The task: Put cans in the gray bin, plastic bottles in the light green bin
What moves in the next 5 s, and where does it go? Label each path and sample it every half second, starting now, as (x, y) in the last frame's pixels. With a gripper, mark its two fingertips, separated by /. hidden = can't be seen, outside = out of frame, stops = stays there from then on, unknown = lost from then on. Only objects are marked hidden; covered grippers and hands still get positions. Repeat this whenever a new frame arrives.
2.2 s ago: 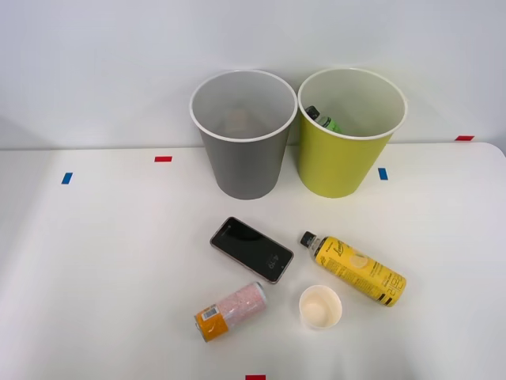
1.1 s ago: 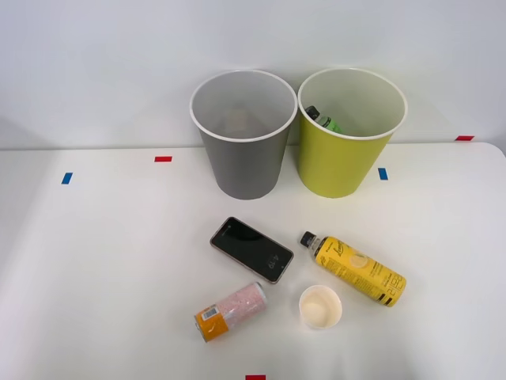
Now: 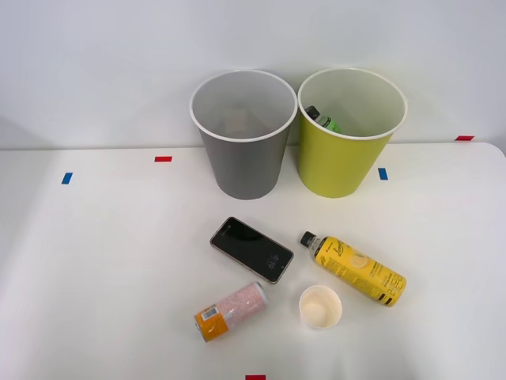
blue-fingered robot gripper: outside outside outside outside (367, 354)/(439, 339) (370, 330)/(433, 303) (366, 303)/(420, 266) (361, 280)/(406, 235) (352, 272)/(391, 221) (344, 274)/(380, 225) (336, 277)/(370, 228)

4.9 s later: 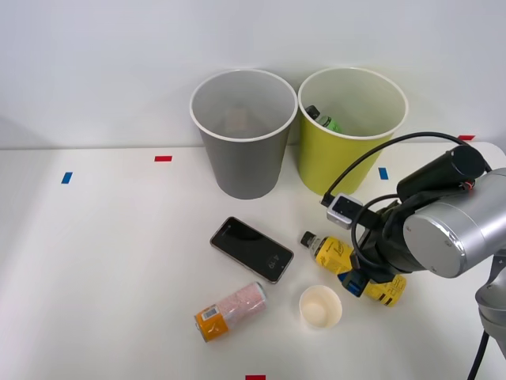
yellow plastic bottle: (356, 269) (356, 269) (356, 269) (356, 269) (356, 269) (343, 247) (327, 222) (331, 172) (343, 113) (358, 52) (360, 28)
blue-fingered robot gripper: (338, 275)/(372, 227) (332, 280)/(367, 231) (327, 284)/(363, 235) (325, 283)/(361, 236) (330, 274)/(352, 246) (313, 248)/(336, 223) (293, 219)/(319, 195) (303, 167)/(329, 145) (319, 100)/(345, 84) (337, 30)/(363, 20) (342, 4)/(368, 0)

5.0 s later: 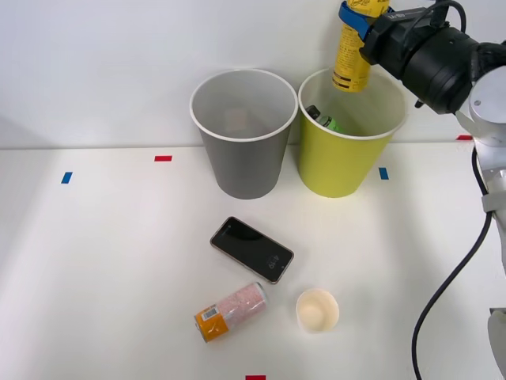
yellow plastic bottle: (360, 28) (357, 32) (357, 131) (356, 136) (354, 141) stops
blue-fingered robot gripper: (342, 4)/(368, 0) (336, 3)/(362, 0) (317, 2)/(356, 0) (335, 63)/(383, 53) (353, 125)/(411, 107) (382, 173)/(451, 157) (410, 193)/(488, 189) (423, 213)/(502, 213) (429, 237)/(504, 237) (414, 281)/(491, 279) (380, 343)/(461, 336)

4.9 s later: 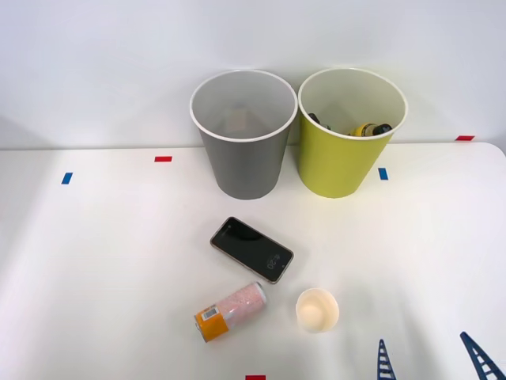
blue-fingered robot gripper: (382, 340)/(463, 332) (369, 361)/(448, 355) (365, 368)/(444, 362) stops

